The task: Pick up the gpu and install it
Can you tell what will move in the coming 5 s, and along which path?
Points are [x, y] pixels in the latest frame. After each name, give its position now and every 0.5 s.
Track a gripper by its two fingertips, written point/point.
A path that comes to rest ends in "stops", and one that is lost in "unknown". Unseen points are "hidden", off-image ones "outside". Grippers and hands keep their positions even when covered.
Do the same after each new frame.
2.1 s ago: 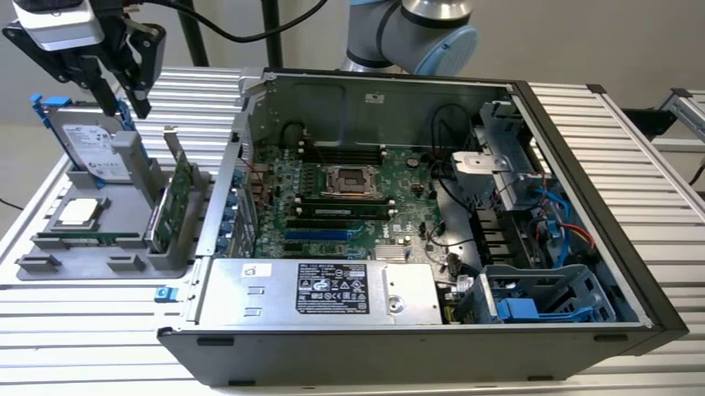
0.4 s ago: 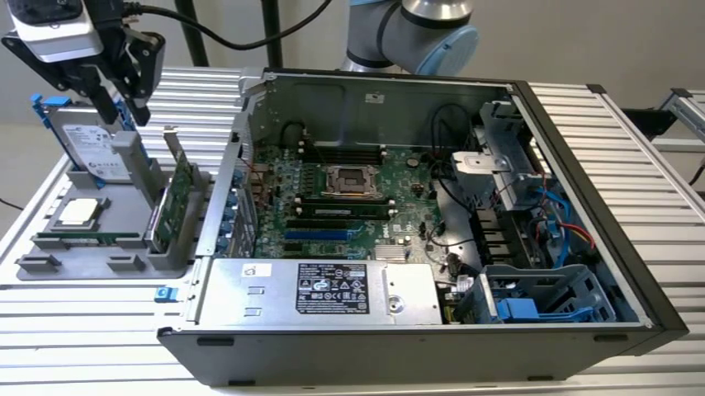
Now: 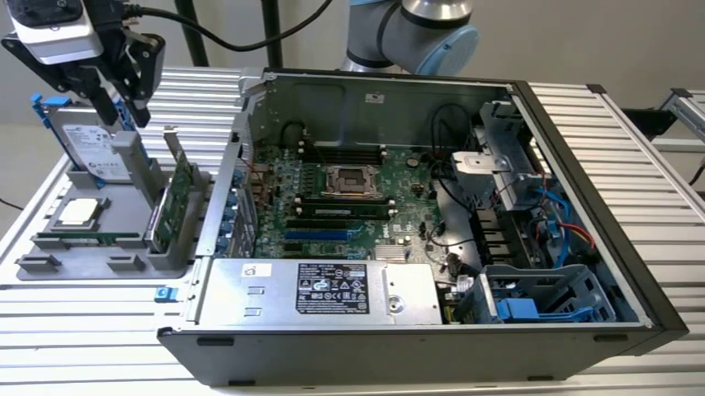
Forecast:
gripper: [163, 116]/[83, 112] [163, 118]/[83, 114] [163, 120]/[84, 116] [163, 122]/[84, 118] [164, 125]/[85, 120] [164, 127]/[86, 122] [165, 129]/[87, 125] [166, 131]/[88, 127] stops

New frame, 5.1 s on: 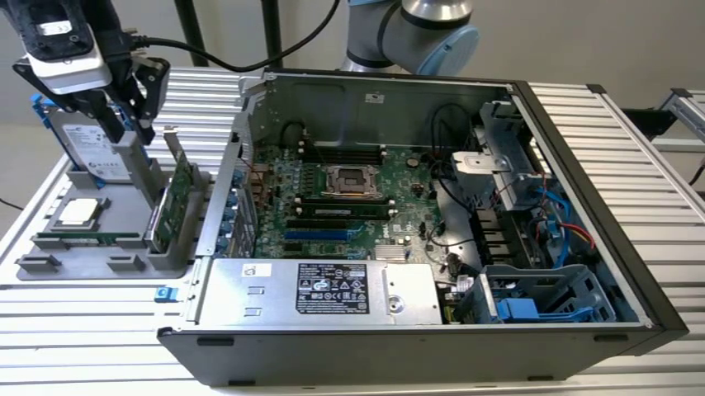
gripper: [167, 135]/[90, 130] [167, 136]/[90, 132] [168, 138]/[91, 134] [168, 140]/[91, 136] [168, 142]/[91, 138] [168, 144]/[92, 140] [169, 146]/[92, 141] stops

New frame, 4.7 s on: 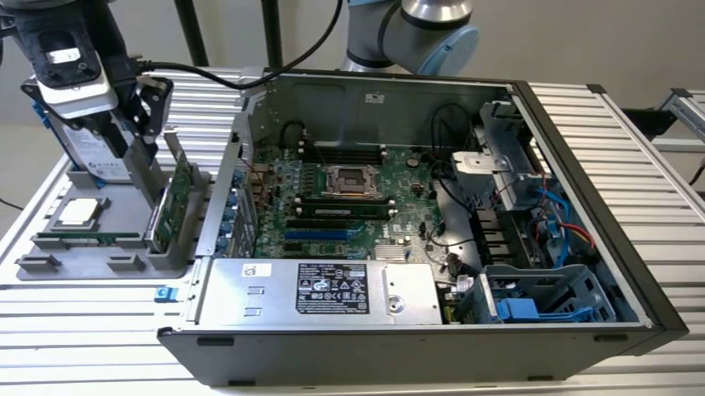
gripper: [170, 150]/[94, 146] [170, 151]/[95, 147] [171, 152]/[96, 148] [171, 153]/[96, 149] [172, 154]/[97, 150] [172, 156]/[98, 152] [173, 159]/[99, 155] [174, 161]/[101, 157] stops

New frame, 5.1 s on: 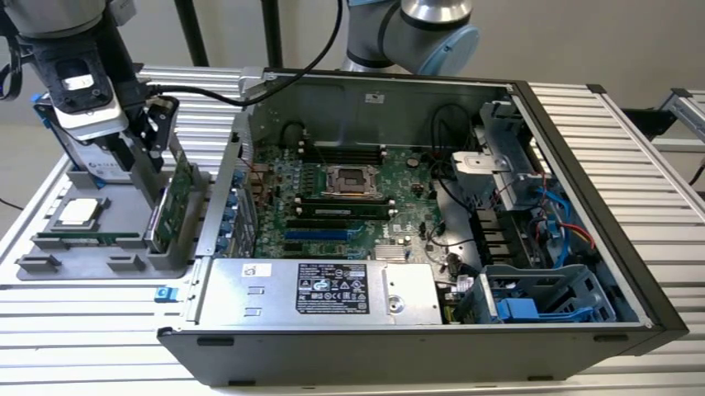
gripper: [175, 164]/[102, 160] [175, 164]/[103, 160] [176, 166]/[104, 162] [177, 167]/[105, 163] [177, 169]/[105, 165] [178, 170]/[106, 166] [178, 171]/[107, 168] [179, 173]/[108, 169] stops

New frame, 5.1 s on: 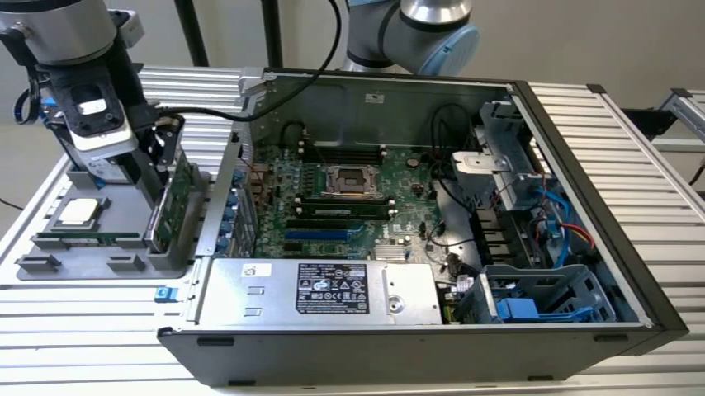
gripper: [180, 177]/[110, 173] [181, 177]/[111, 174] [181, 179]/[112, 175] [182, 181]/[113, 177] [182, 183]/[114, 179] [183, 184]/[115, 181] [183, 185]/[115, 182] stops

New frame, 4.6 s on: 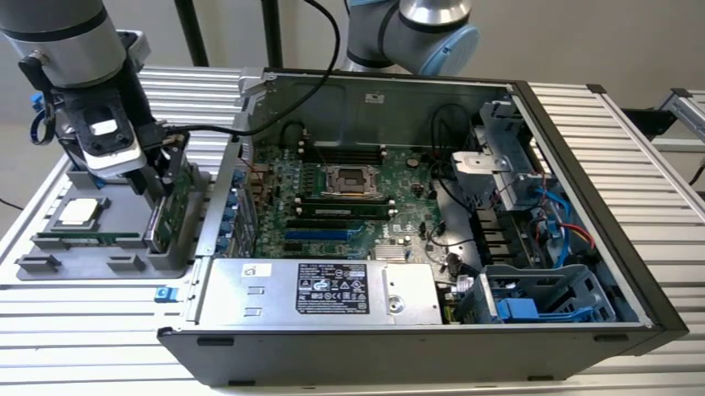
gripper: [185, 188]/[117, 185] [185, 189]/[118, 186] [186, 191]/[119, 188] [187, 194]/[121, 190] [188, 196]/[122, 192] [188, 197]/[123, 194] [189, 199]/[124, 196] [190, 202]/[126, 198] [191, 203]/[127, 200] stops

